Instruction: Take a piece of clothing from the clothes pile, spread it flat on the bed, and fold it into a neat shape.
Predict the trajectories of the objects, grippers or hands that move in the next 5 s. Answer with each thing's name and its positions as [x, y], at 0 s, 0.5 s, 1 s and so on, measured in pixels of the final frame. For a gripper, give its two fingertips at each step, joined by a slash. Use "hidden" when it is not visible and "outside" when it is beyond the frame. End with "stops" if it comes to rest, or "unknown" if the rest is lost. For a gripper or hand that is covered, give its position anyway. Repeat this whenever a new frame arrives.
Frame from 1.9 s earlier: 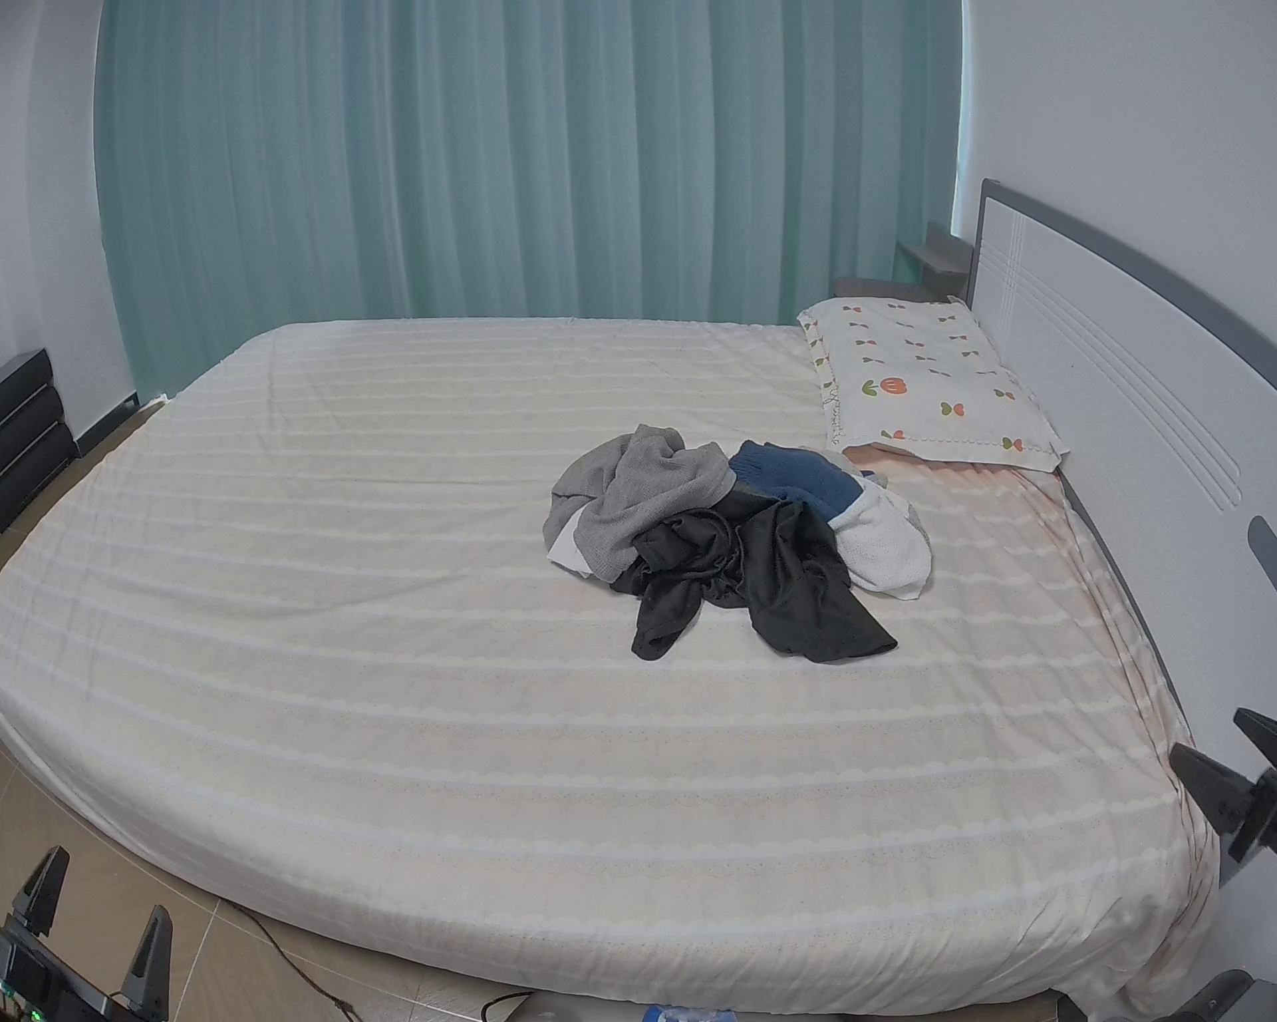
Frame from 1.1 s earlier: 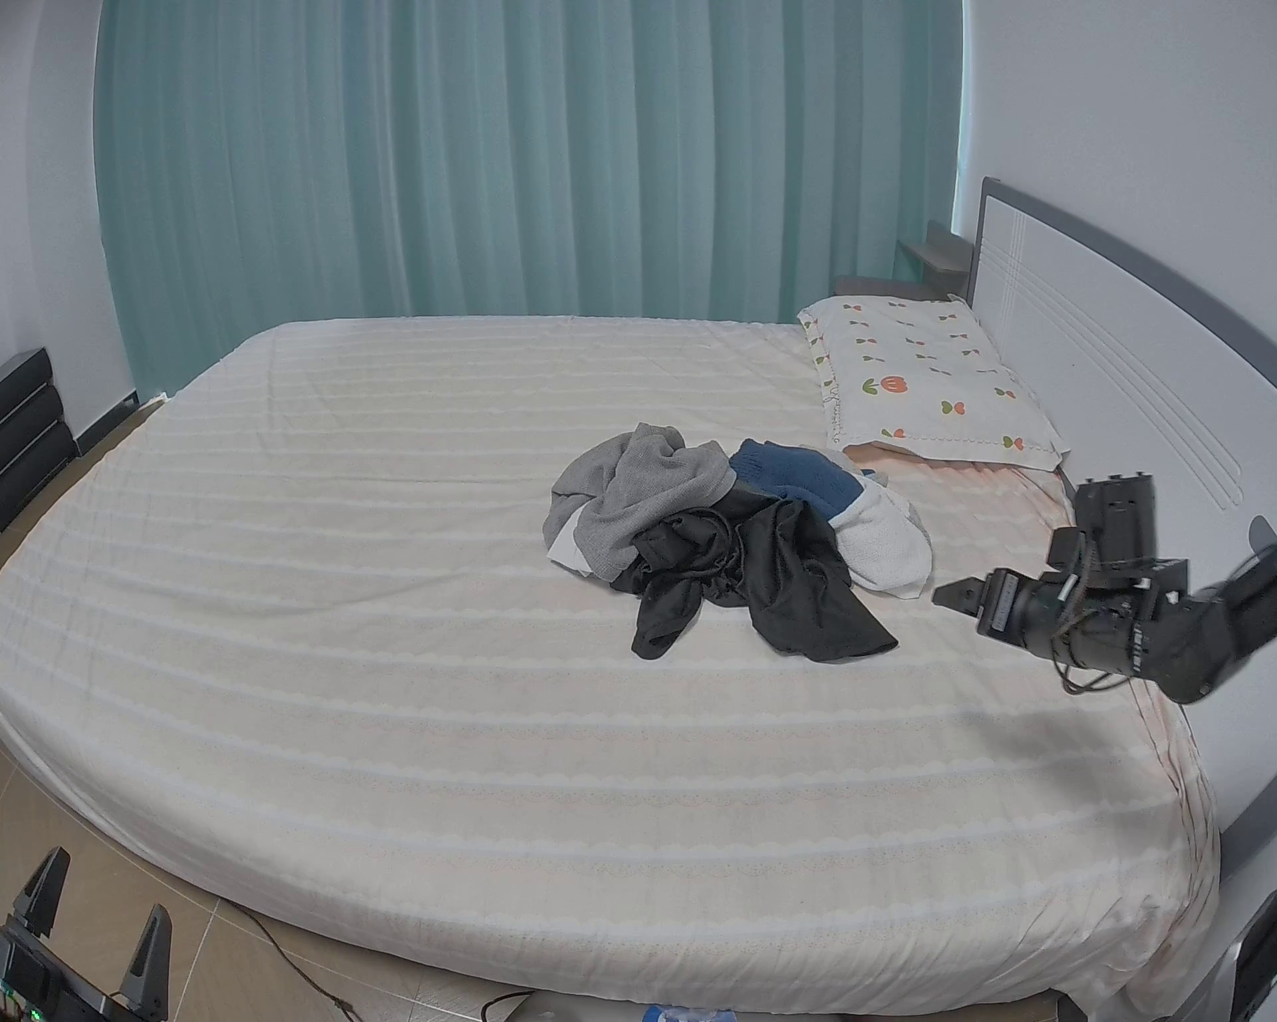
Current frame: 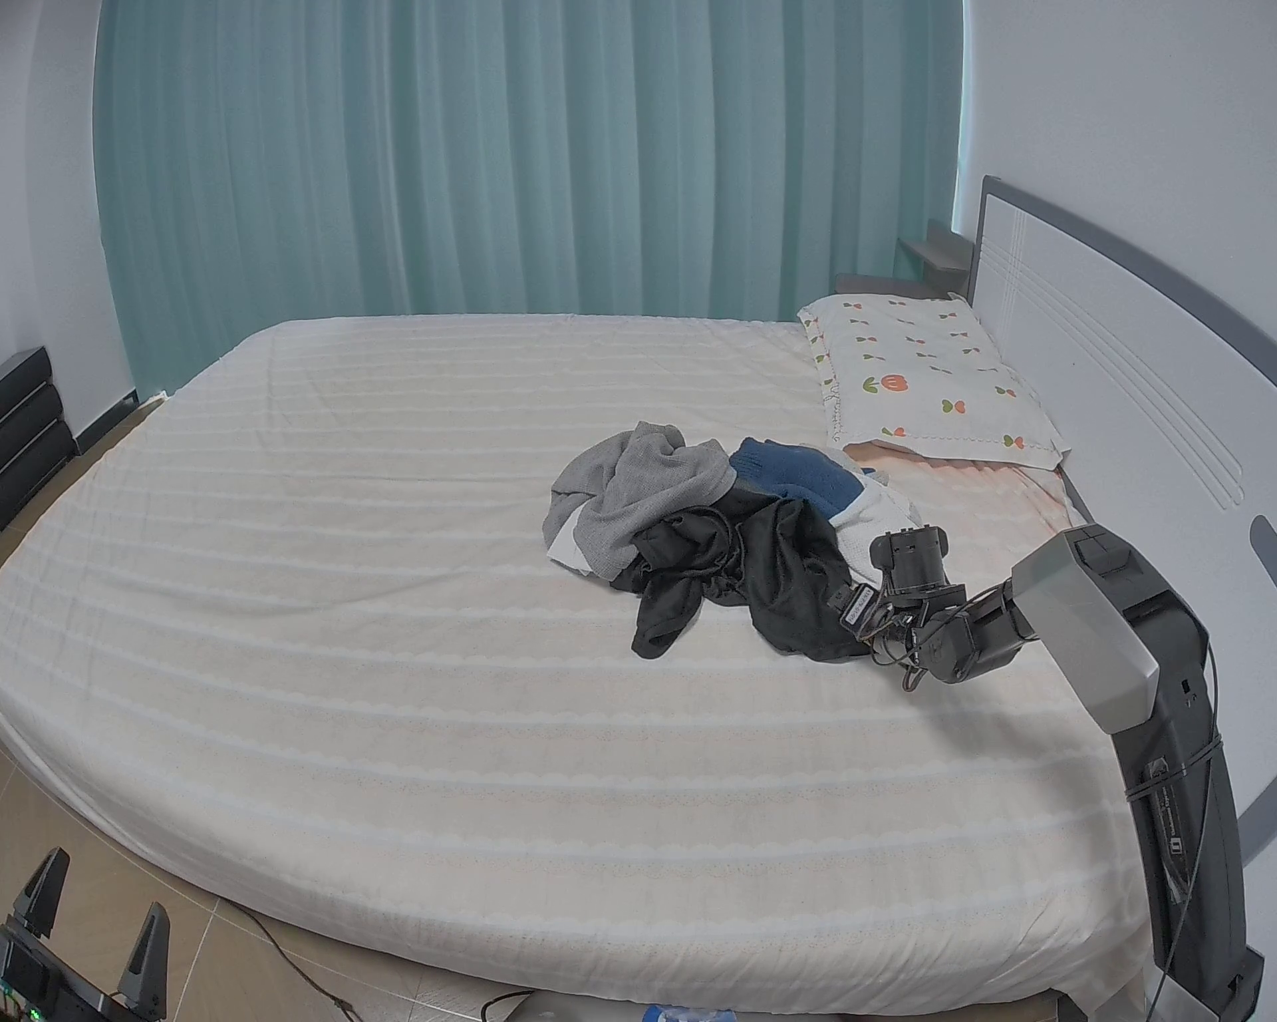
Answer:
black T-shirt: [758, 575] [756, 576] [753, 577] [752, 577] [752, 577] [752, 577] [752, 577] [752, 577] [748, 579] [752, 579] [766, 602]
robot's left gripper: [67, 854]/[160, 907] [67, 854]/[160, 907] [67, 854]/[160, 907] [64, 853]/[157, 904] [64, 852]/[157, 905] [65, 853]/[158, 905] [65, 853]/[158, 905] [65, 853]/[158, 905] [65, 853]/[157, 905] outside/[65, 836] [5, 675]/[84, 717]
robot's right gripper: [834, 592]/[894, 635] [836, 605]/[842, 610] [851, 643]/[854, 646] [921, 688]/[924, 691] [898, 625]/[902, 630] [821, 584]/[877, 636] [809, 600]/[869, 641] [803, 594]/[860, 632] [826, 617]/[830, 620] [839, 607]/[842, 611] [900, 540]/[902, 546]

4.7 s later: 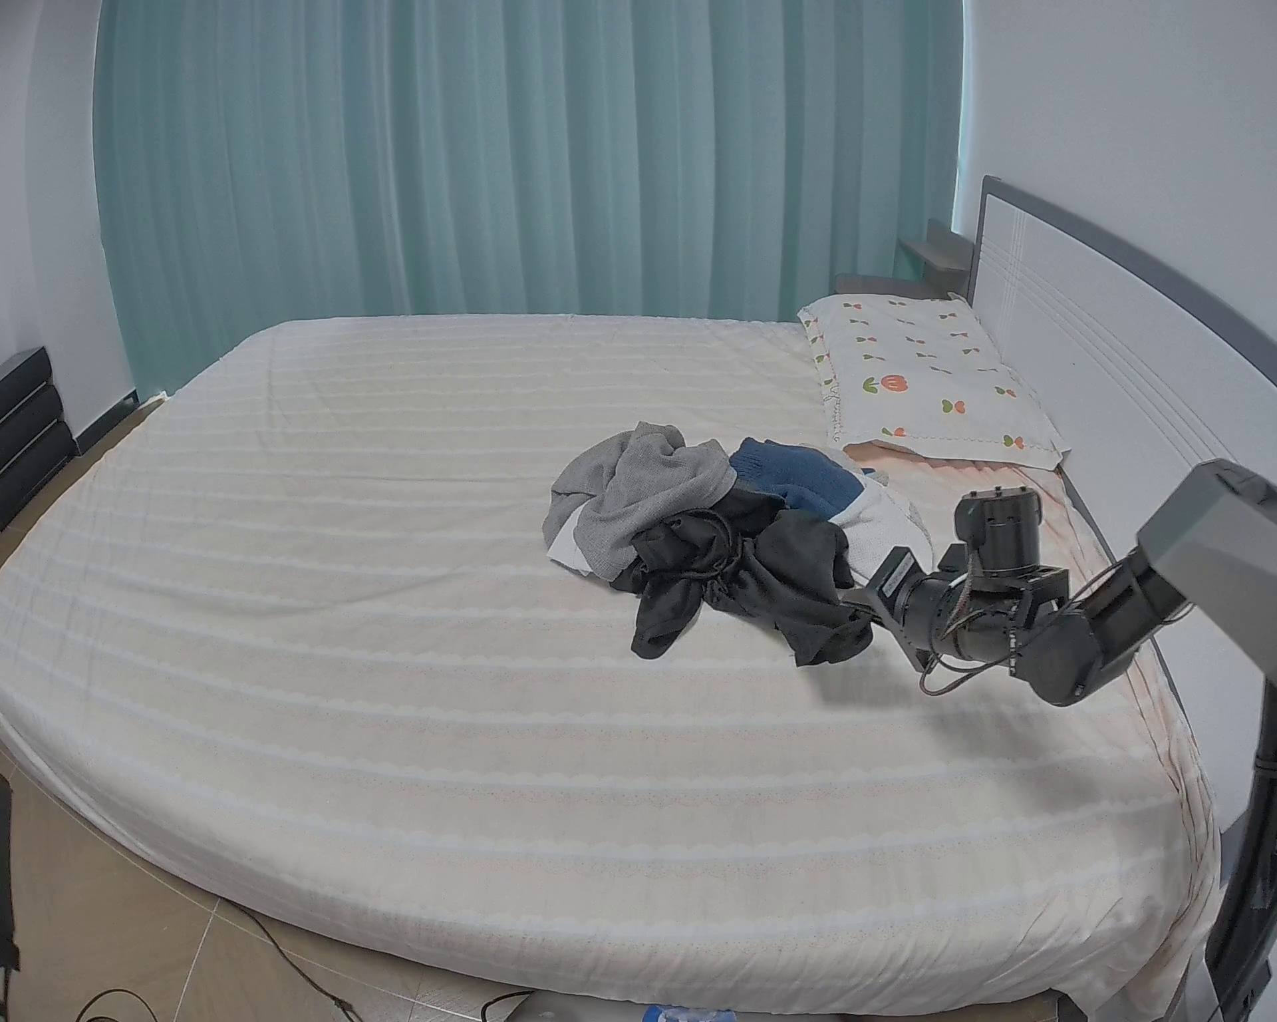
black T-shirt: [754, 579] [774, 617] [809, 626] [821, 635] [833, 624] [846, 609] [858, 603] [855, 625] [850, 613] [832, 600] [797, 645]
robot's left gripper: outside/[1, 763] [85, 641]/[178, 688] [365, 626]/[479, 675] [544, 657]/[655, 693] [573, 687]/[676, 712] [592, 692]/[690, 715] [616, 690]/[708, 702] [648, 700]/[653, 700] [616, 603]/[621, 601] [506, 481]/[511, 477] [464, 644]/[469, 641]
robot's right gripper: [855, 580]/[857, 585] [924, 529]/[926, 535] [944, 500]/[946, 507] [946, 502]/[948, 510] [942, 465]/[944, 472] [947, 394]/[948, 403] [951, 367]/[952, 376] [969, 395]/[970, 404] [962, 414]/[964, 421] [1018, 291]/[1020, 297] [955, 524]/[957, 529]

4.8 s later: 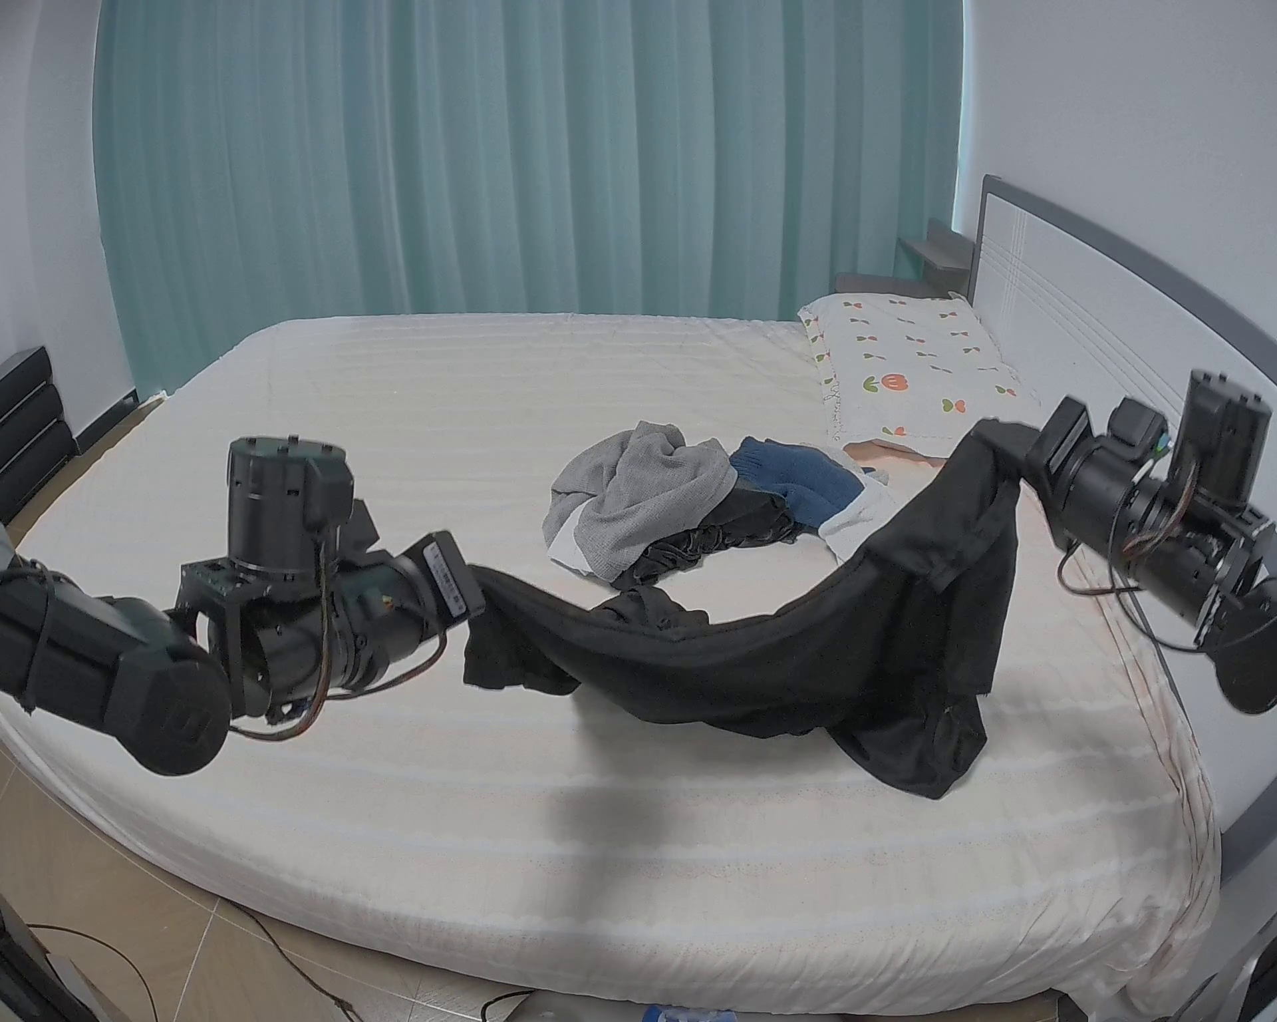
black T-shirt: [814, 639] [773, 655] [731, 672] [725, 678] [744, 677] [762, 677] [768, 675] stops
robot's left gripper: [472, 608]/[478, 605] [459, 675]/[464, 672] [458, 690]/[462, 686] [459, 682]/[463, 679] [458, 678]/[463, 674] [452, 666]/[456, 662] [445, 652]/[450, 648] [440, 643]/[445, 638] [438, 640]/[442, 636] [434, 637]/[438, 633] [428, 629]/[433, 625]
robot's right gripper: [976, 444]/[979, 449] [949, 573]/[952, 577] [948, 599]/[951, 603] [941, 604]/[944, 608] [945, 593]/[948, 597] [956, 531]/[959, 536] [959, 517]/[961, 522] stops

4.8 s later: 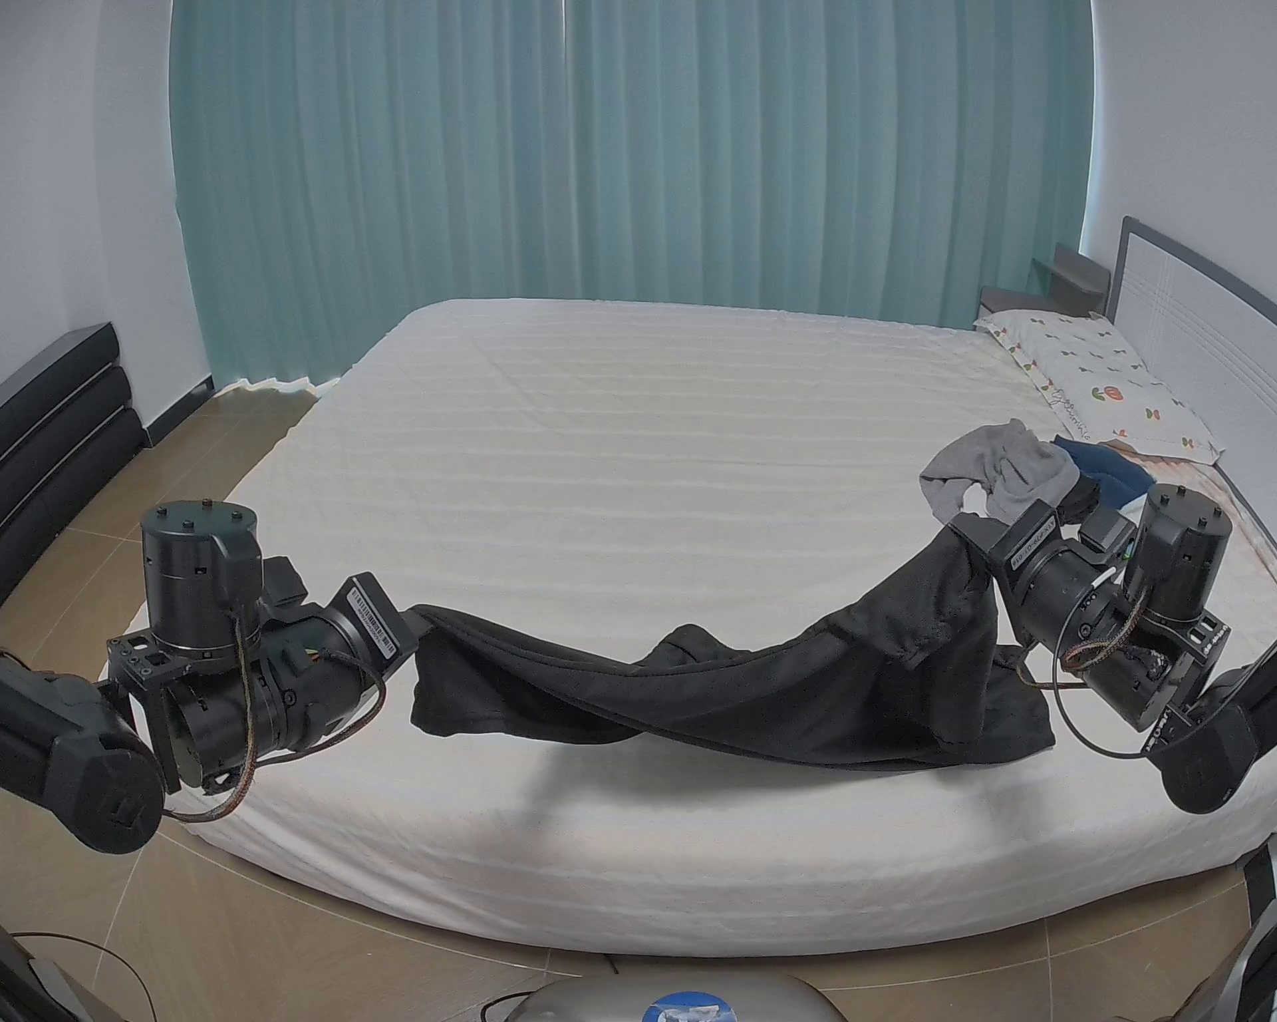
black T-shirt: [774, 679] [771, 675] [769, 657] [771, 578] [774, 499] [790, 555] [762, 639] [746, 707] [745, 718] [737, 721] [729, 721]
robot's left gripper: [427, 626]/[431, 622] [447, 638]/[451, 634] [459, 617]/[464, 613] [431, 463]/[437, 458] [461, 353]/[466, 347] [522, 409]/[526, 405] [554, 490]/[558, 486] [534, 581]/[588, 523] [485, 659]/[546, 600] [474, 707]/[539, 644] [511, 745]/[571, 670]
robot's right gripper: [963, 512]/[965, 517] [959, 527]/[961, 532] [1027, 526]/[1029, 532] [1162, 233]/[1163, 241] [1141, 167]/[1144, 174] [1075, 247]/[1077, 253] [1018, 381]/[1021, 386] [965, 497]/[992, 536] [961, 580]/[1001, 639] [985, 635]/[1020, 699] [995, 667]/[1026, 733]

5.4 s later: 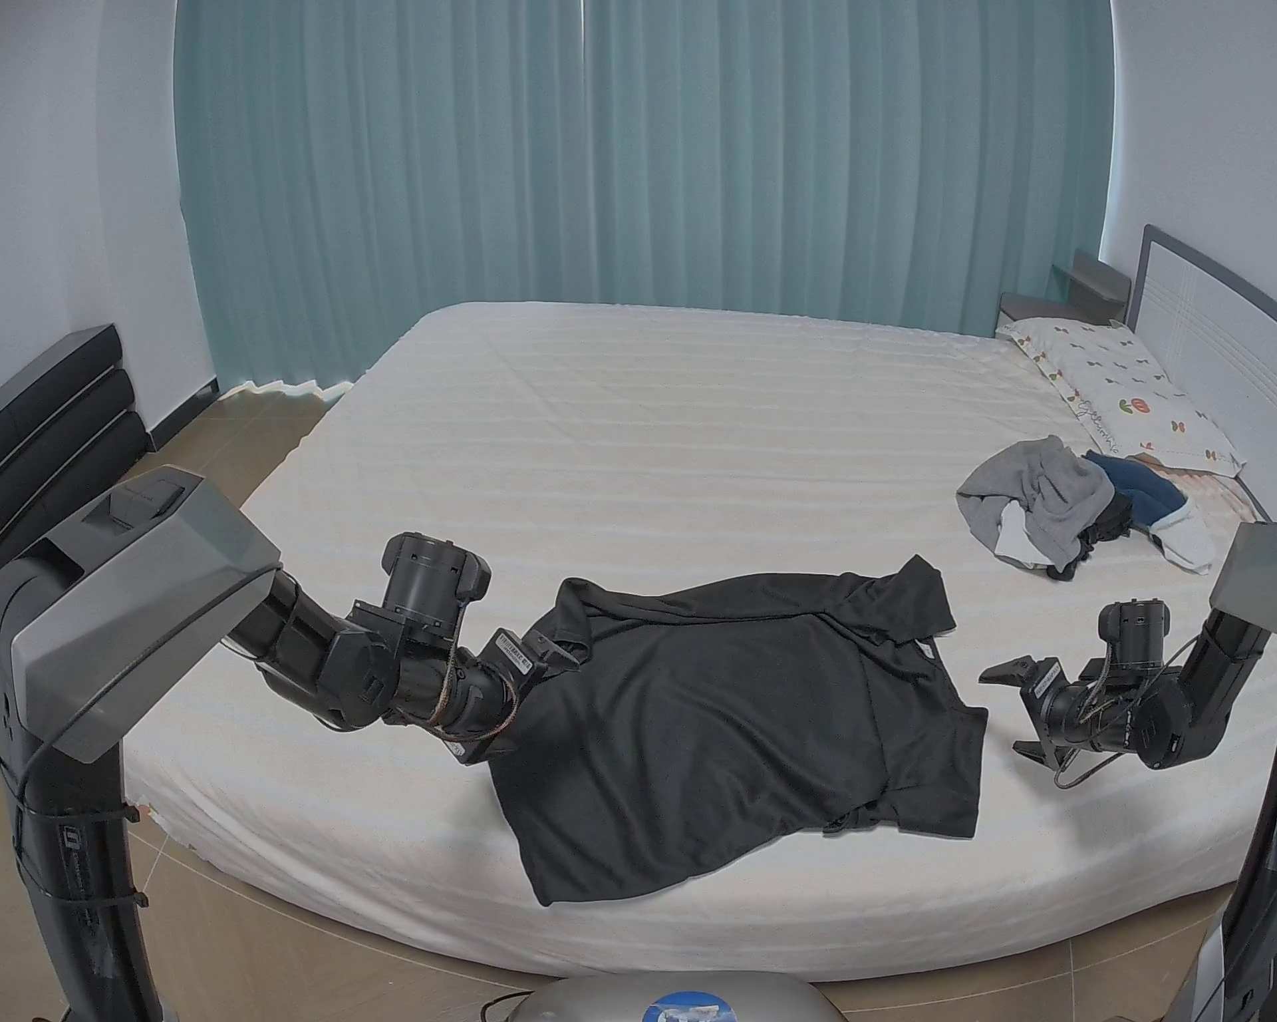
black T-shirt: [722, 721] [712, 731] [701, 741] [690, 751] stops
robot's left gripper: [513, 745]/[572, 670] [502, 733]/[556, 654] [501, 721]/[553, 641] [489, 690]/[540, 616] [498, 682]/[559, 622] [508, 680]/[561, 636] [507, 614]/[510, 611] [476, 573]/[479, 569] [491, 653]/[554, 600] [509, 653]/[577, 608] [529, 625]/[533, 622]
robot's right gripper: [989, 672]/[1021, 738] [979, 683]/[1012, 748] [971, 684]/[1004, 748] [970, 688]/[1003, 751] [968, 696]/[1001, 759] [963, 701]/[998, 764] stops

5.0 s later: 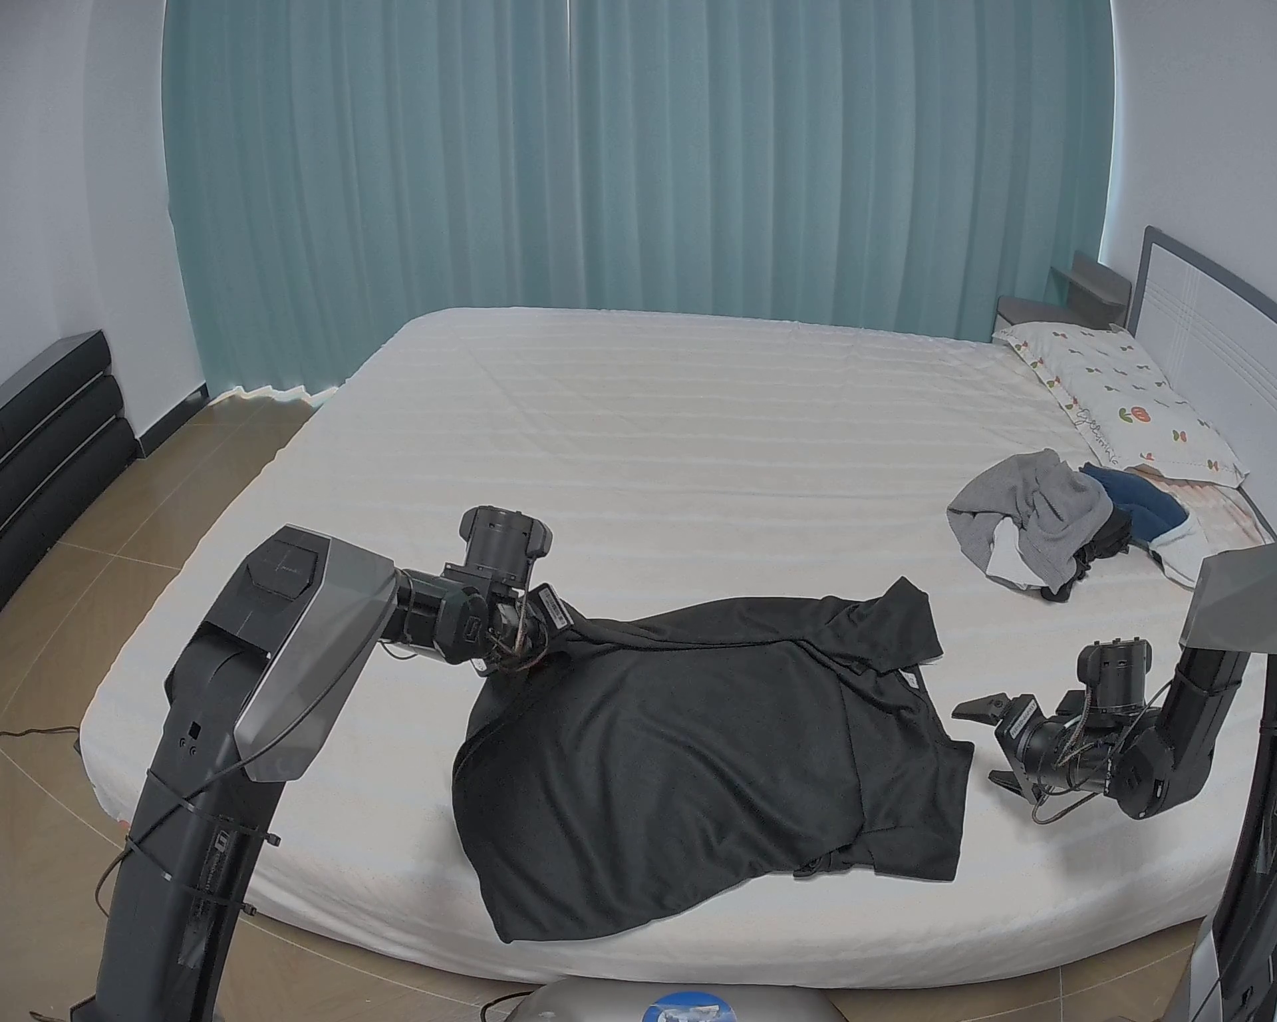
black T-shirt: [692, 751] [692, 751] [692, 751] [692, 751] [692, 751] [696, 744] [706, 726] [713, 728] stops
robot's left gripper: [529, 625]/[533, 622] [501, 585]/[504, 582] [508, 652]/[581, 612] [507, 655]/[573, 628] [529, 641]/[533, 640] [509, 590]/[513, 587] [478, 489]/[482, 487] [481, 550]/[485, 548] [449, 601]/[511, 556] [431, 676]/[496, 625] [444, 786]/[522, 742]
robot's right gripper: [959, 705]/[994, 766] [959, 705]/[994, 766] [959, 705]/[994, 766] [956, 706]/[991, 767] [956, 706]/[991, 767] [956, 706]/[991, 767] [956, 706]/[991, 767] [950, 705]/[986, 764] [947, 718]/[986, 773] [961, 753]/[965, 757] [996, 763]/[999, 765]

